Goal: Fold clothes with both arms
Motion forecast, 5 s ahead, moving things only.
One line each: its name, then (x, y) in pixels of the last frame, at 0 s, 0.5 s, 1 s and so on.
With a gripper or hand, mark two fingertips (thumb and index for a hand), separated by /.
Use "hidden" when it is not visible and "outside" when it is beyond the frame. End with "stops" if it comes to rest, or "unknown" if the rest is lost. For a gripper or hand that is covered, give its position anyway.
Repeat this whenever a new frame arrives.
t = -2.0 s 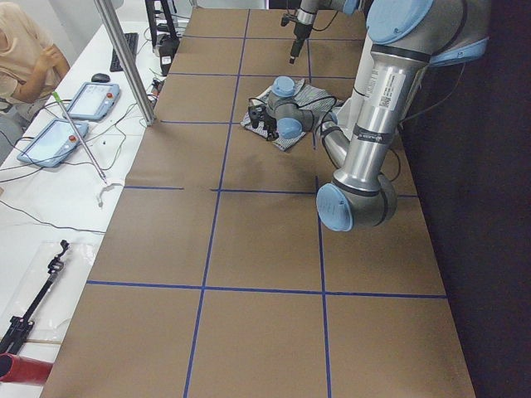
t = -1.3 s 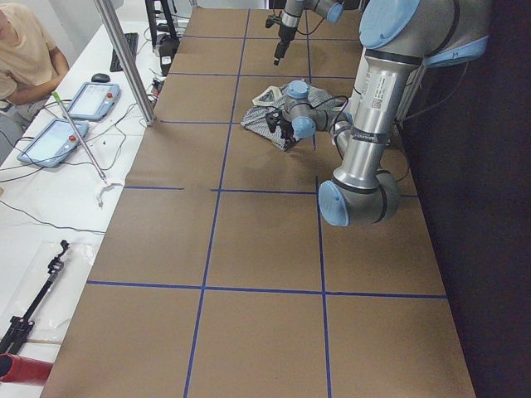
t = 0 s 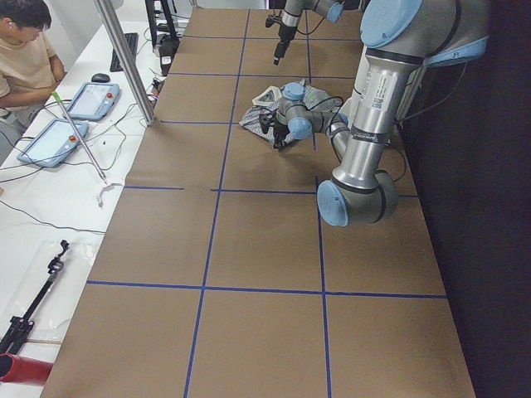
striped shirt: (290, 113) (270, 124) (255, 132) (243, 136) stops
robot's left gripper: (276, 148)/(276, 147) (235, 147)/(235, 147) (192, 143)/(192, 143) (188, 147)/(188, 143) (203, 147)/(203, 141) stops
robot's right gripper: (276, 65)/(281, 59) (277, 65)/(282, 58) (276, 63)/(281, 57) (272, 67)/(277, 62) (270, 86)/(275, 79) (277, 105)/(280, 96) (281, 121)/(279, 110) (286, 125)/(282, 113) (288, 125)/(284, 113) (288, 121)/(283, 108) (288, 110)/(283, 98)

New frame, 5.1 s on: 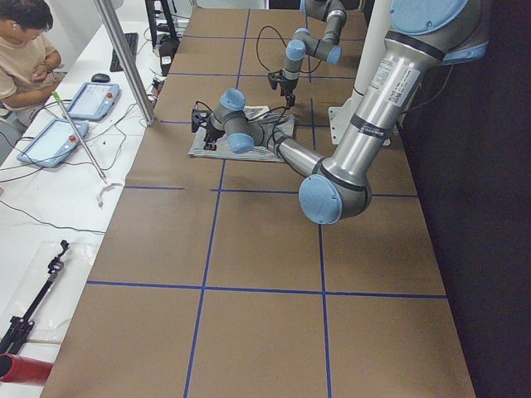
human hand on the right: (37, 71)/(32, 78) (41, 56)/(36, 61) outside outside outside outside outside outside outside outside outside
robot's left gripper: (206, 149)/(206, 142) (208, 152)/(208, 144) (209, 152)/(209, 144) (209, 153)/(209, 145) (209, 153)/(209, 145) (209, 153)/(209, 145) (211, 153)/(211, 145) (220, 160)/(220, 151) stops
robot's right gripper: (287, 110)/(282, 97) (281, 114)/(276, 102) (278, 123)/(273, 110) (278, 125)/(273, 111) (275, 121)/(269, 107) (274, 110)/(268, 97) (269, 109)/(264, 96) (261, 121)/(256, 108) (258, 126)/(254, 112) (257, 119)/(253, 106) (255, 109)/(251, 96)

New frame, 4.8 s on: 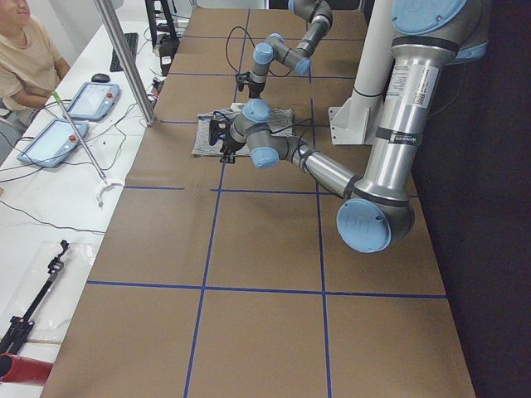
robot's right gripper: (255, 112)/(251, 99) (257, 103)/(252, 90) (252, 104)/(248, 92) (239, 115)/(236, 102) (231, 115)/(229, 101) (224, 104)/(222, 91) (234, 108)/(234, 96) (265, 112)/(271, 104) (280, 115)/(287, 110) stops

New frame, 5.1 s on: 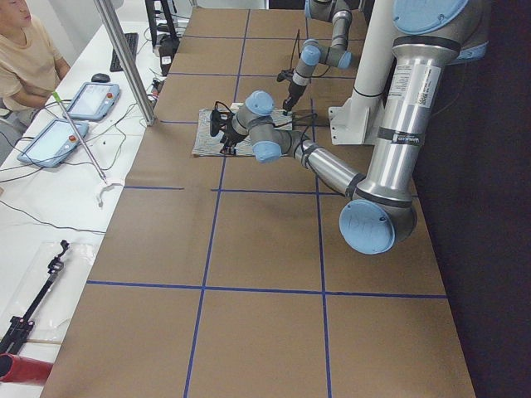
robot's left gripper: (222, 153)/(222, 144) (222, 152)/(222, 143) (232, 142)/(230, 132) (266, 140)/(263, 131) (290, 149)/(285, 140) (300, 154)/(295, 145) (301, 156)/(298, 149) (300, 148)/(300, 148) (298, 121)/(298, 120) (264, 116)/(264, 116) (254, 120)/(254, 120)
robot's right gripper: (284, 116)/(289, 112) (286, 115)/(286, 114) (286, 113)/(287, 112) (293, 111)/(293, 110) (293, 110)/(294, 110) (293, 110)/(293, 109) (293, 110)/(293, 109) (293, 109)/(293, 109) (294, 92)/(295, 92) (266, 87)/(267, 87) (251, 92)/(252, 92)

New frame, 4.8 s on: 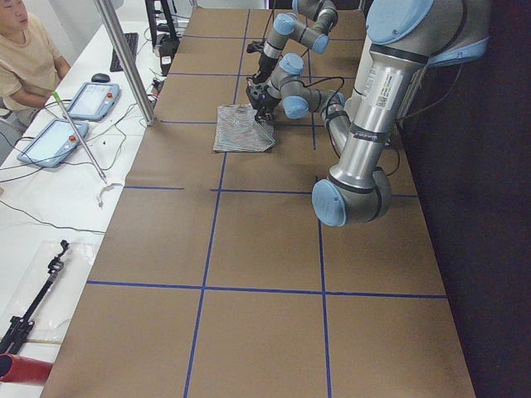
robot's left gripper: (257, 119)/(257, 119) (248, 123)/(248, 122) (228, 133)/(228, 133) (201, 150)/(200, 143) (205, 139)/(204, 129) (231, 121)/(231, 121) (247, 125)/(247, 125) (229, 130)/(229, 130) (193, 132)/(193, 132) (192, 131)/(192, 131) (178, 157)/(178, 157)
robot's right gripper: (256, 91)/(256, 91) (245, 94)/(246, 94) (229, 102)/(230, 102) (206, 102)/(209, 100) (199, 92)/(208, 87) (201, 84)/(210, 79) (201, 82)/(210, 78) (204, 82)/(212, 77) (206, 81)/(214, 77) (206, 80)/(214, 76) (209, 63)/(214, 58)

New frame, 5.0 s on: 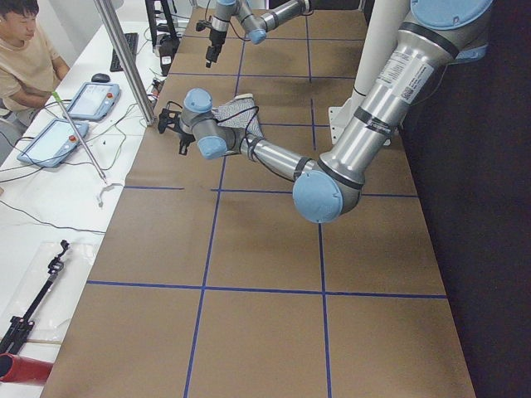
human hand on the left: outside outside outside outside outside outside outside outside (45, 66)/(51, 67) (33, 54)/(39, 52) (21, 41)/(27, 37)
robot's left gripper: (181, 153)/(181, 153) (152, 198)/(152, 197) (150, 227)/(153, 224) (200, 266)/(207, 248) (213, 272)/(225, 245) (218, 275)/(230, 248) (221, 283)/(231, 255) (220, 288)/(230, 259) (216, 288)/(226, 259) (212, 286)/(222, 257) (211, 282)/(221, 254)
robot's right gripper: (209, 67)/(214, 62) (215, 25)/(216, 20) (235, 7)/(234, 2) (254, 6)/outside (257, 13)/(253, 6) (257, 15)/(254, 8) (258, 15)/(255, 8) (258, 15)/(255, 8) (262, 18)/(260, 11) (263, 16)/(262, 10) (270, 13)/(269, 8)

